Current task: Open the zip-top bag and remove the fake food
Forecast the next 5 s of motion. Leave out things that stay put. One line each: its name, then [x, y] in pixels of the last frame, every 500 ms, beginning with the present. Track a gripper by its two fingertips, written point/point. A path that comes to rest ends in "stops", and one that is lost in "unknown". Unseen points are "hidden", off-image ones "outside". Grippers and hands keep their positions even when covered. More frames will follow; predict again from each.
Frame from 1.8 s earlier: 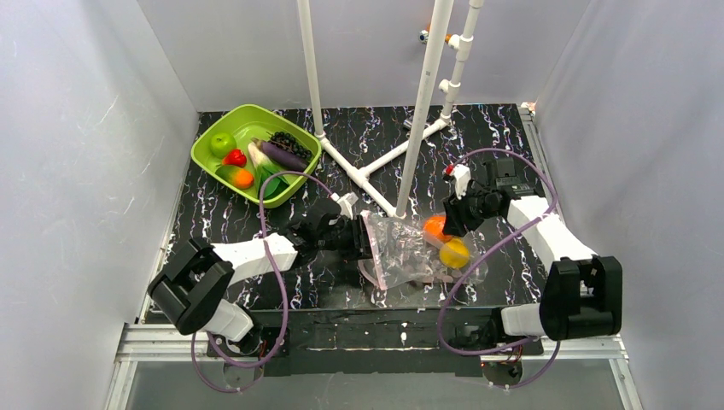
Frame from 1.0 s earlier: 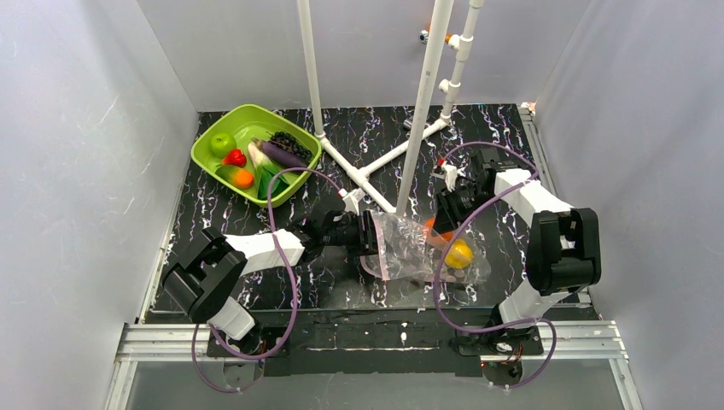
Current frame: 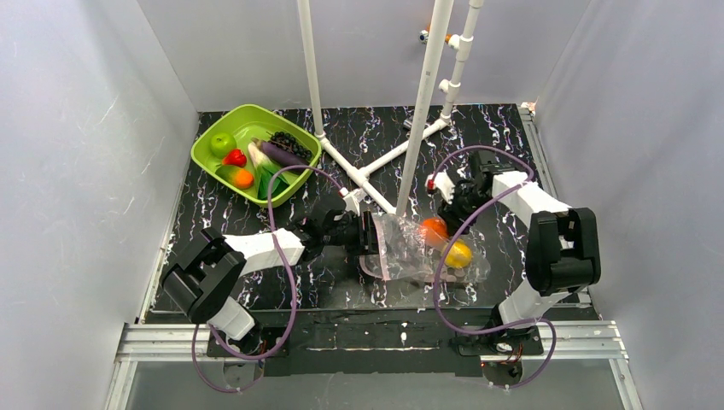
clear zip-top bag: [422, 250] [413, 256] [402, 260] [396, 255] [382, 243] [380, 241] [382, 243] [384, 245] [388, 246] [391, 249] [393, 251]
fake orange: [434, 232] [423, 239] [413, 254] [415, 251] [411, 249] [408, 250] [406, 254] [406, 257] [407, 260] [408, 264] [409, 266]
fake yellow lemon: [457, 254] [446, 263] [424, 277] [418, 280] [412, 279] [415, 278] [421, 276] [426, 276] [428, 280] stops
robot's left gripper: [385, 251]/[392, 249] [385, 253]/[394, 249] [386, 253]/[394, 247] [397, 238]/[399, 237] [400, 243]/[401, 242] [377, 230]/[379, 230] [372, 247]/[381, 242] [381, 253]/[392, 246] [382, 254]/[393, 246] [385, 260]/[400, 246] [390, 268]/[404, 257]
robot's right gripper: [448, 233]/[451, 220] [439, 239]/[439, 239] [431, 243]/[431, 241] [436, 256]/[435, 229] [430, 250]/[430, 241] [426, 223]/[426, 223] [416, 227]/[416, 227] [413, 231]/[413, 229] [426, 236]/[433, 219] [416, 241]/[427, 238] [415, 244]/[421, 243]

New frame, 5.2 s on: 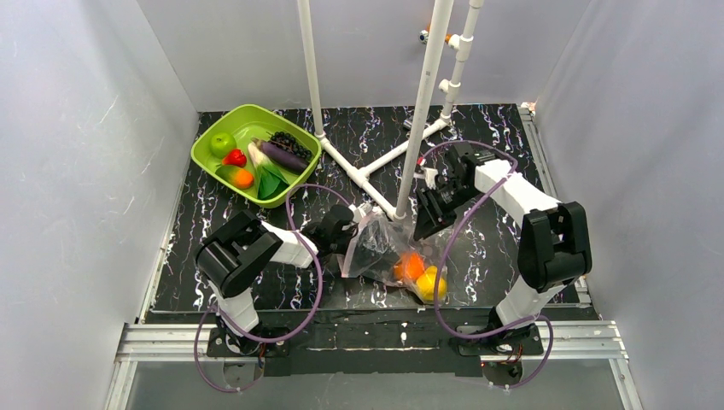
fake yellow lemon: [431, 284] [433, 286] [434, 286] [431, 288] [429, 289] [428, 291] [437, 266] [434, 258] [429, 266] [431, 269] [437, 272]
robot's left gripper: [392, 266]/[401, 259] [394, 260]/[402, 254] [391, 272]/[402, 265] [383, 273]/[402, 262] [378, 273]/[397, 265] [384, 276]/[400, 268] [390, 266]/[399, 259] [387, 266]/[394, 259] [379, 270]/[392, 262] [390, 270]/[405, 262] [394, 271]/[411, 263]
robot's right gripper: [415, 237]/[423, 236] [432, 245]/[444, 245] [421, 250]/[423, 251] [419, 240]/[419, 240] [427, 252]/[442, 237] [423, 240]/[427, 238] [416, 212]/[416, 212] [406, 218]/[406, 218] [421, 219]/[422, 219] [421, 240]/[428, 240] [424, 240]/[424, 240]

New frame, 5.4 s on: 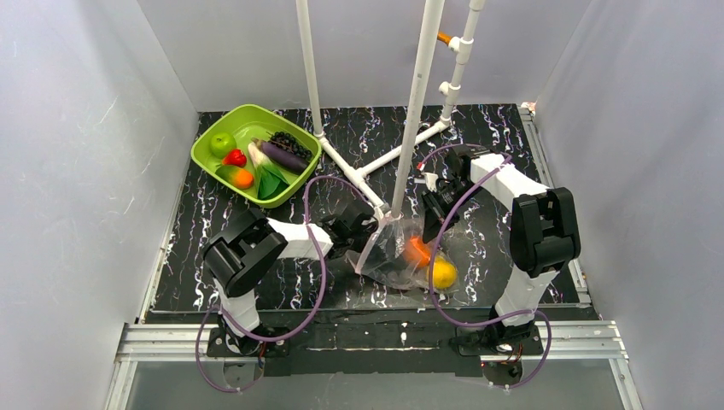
clear zip-top bag: [404, 254] [405, 252] [404, 251] [402, 250] [400, 249] [399, 250] [398, 250] [395, 251] [390, 250] [384, 255] [378, 255]
fake orange: [419, 251] [418, 251] [417, 251] [417, 251] [416, 250] [416, 252] [416, 257] [412, 265] [404, 268] [397, 273] [391, 275]
fake yellow lemon: [442, 274] [442, 274] [442, 273] [440, 272] [439, 270] [439, 271] [439, 274] [437, 280] [430, 281] [423, 287] [419, 289]
robot's left gripper: [402, 268]/[408, 266] [395, 271]/[401, 268] [395, 268]/[401, 265] [398, 265]/[407, 258] [400, 258]/[410, 249] [398, 258]/[407, 248] [401, 259]/[411, 247] [400, 253]/[409, 239] [389, 259]/[398, 254] [386, 269]/[396, 262] [390, 256]/[396, 249]
robot's right gripper: [424, 241]/[424, 241] [426, 240]/[431, 239] [435, 241]/[440, 229] [428, 239]/[427, 234] [413, 235]/[412, 233] [432, 241]/[430, 238] [418, 243]/[416, 241] [418, 246]/[414, 239] [427, 265]/[425, 260] [412, 267]/[412, 267] [418, 244]/[417, 230]

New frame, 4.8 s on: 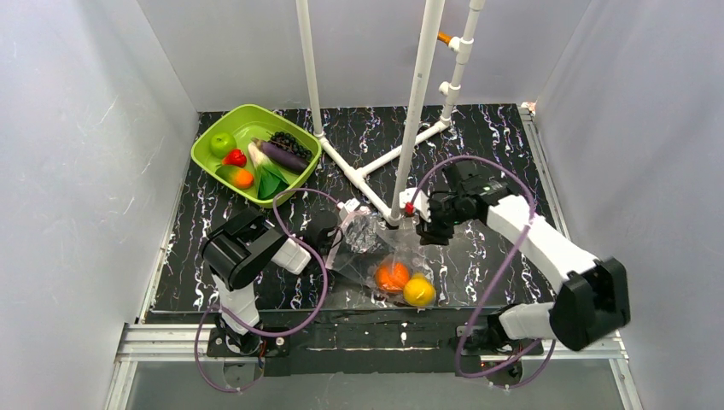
clear zip-top bag: [380, 257] [376, 253] [382, 241] [386, 244] [387, 247] [385, 244] [385, 242] [383, 243] [379, 245] stops
fake orange: [393, 276] [389, 273] [400, 255] [398, 252] [394, 249] [393, 243] [392, 241] [388, 244] [380, 247] stops
fake yellow lemon: [419, 291] [419, 287] [429, 262] [432, 258] [431, 257] [429, 257] [429, 256] [426, 257] [420, 261] stops
robot's left gripper: [390, 256]/[395, 249] [389, 237]/[390, 235] [389, 242]/[392, 239] [385, 257]/[395, 249] [384, 255]/[398, 242] [379, 245]/[395, 232] [380, 244]/[394, 232] [382, 243]/[395, 232] [373, 246]/[388, 235] stops
robot's right gripper: [419, 244]/[419, 229] [403, 285]/[403, 268] [420, 250]/[420, 249] [415, 264]/[419, 248] [409, 258]/[410, 249] [410, 254]/[412, 239] [417, 229]/[418, 225] [397, 239]/[397, 237] stops

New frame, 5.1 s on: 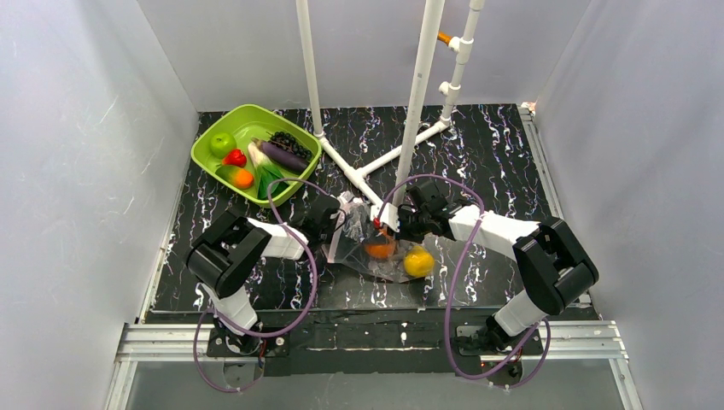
fake orange: [380, 245] [379, 244] [370, 243] [359, 242] [342, 238] [294, 208] [262, 162] [259, 149] stops
fake yellow lemon: [419, 263] [413, 265] [412, 260] [413, 253] [416, 247] stops
robot's left gripper: [375, 251]/[388, 239] [375, 248]/[384, 239] [364, 246]/[373, 239] [365, 248]/[374, 240] [360, 251]/[368, 243] [329, 243]/[338, 235] [280, 207]/[292, 198] [252, 165]/[266, 149] [255, 172]/[271, 149] [305, 236]/[313, 231] [318, 262]/[325, 258]
robot's right gripper: [398, 237]/[398, 235] [398, 237]/[398, 235] [403, 236]/[403, 232] [392, 271]/[390, 245] [395, 251]/[395, 251] [415, 244]/[415, 244] [416, 243]/[416, 243] [416, 244]/[416, 244] [414, 252]/[416, 246] stops

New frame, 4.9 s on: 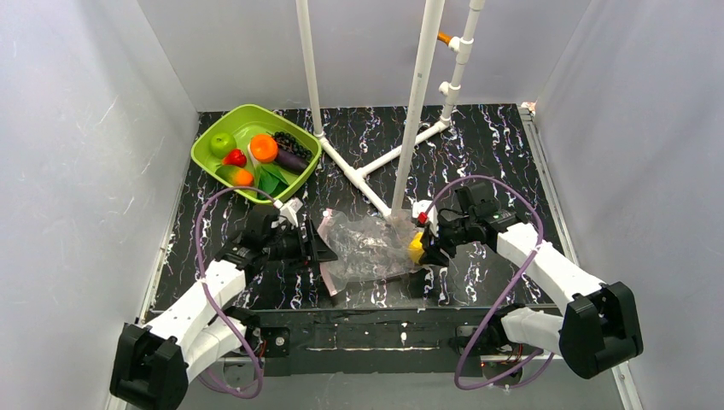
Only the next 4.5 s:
fake yellow lemon: [422, 248] [422, 250] [423, 251] [424, 253] [423, 255] [421, 256] [409, 262] [393, 264] [392, 269] [393, 270]
robot's left gripper: [324, 262]/[337, 255] [333, 261]/[349, 249] [341, 263]/[352, 255] [338, 258]/[353, 249] [292, 242]/[317, 236] [315, 274]/[321, 271] [350, 262]/[356, 258] [362, 269]/[374, 260] [376, 271]/[393, 257] [387, 274]/[401, 265]
robot's right gripper: [419, 261]/[421, 242] [427, 271]/[424, 245] [434, 267]/[431, 238] [438, 267]/[431, 241] [436, 264]/[430, 242] [435, 264]/[429, 242] [424, 264]/[424, 263] [412, 264]/[412, 264] stops

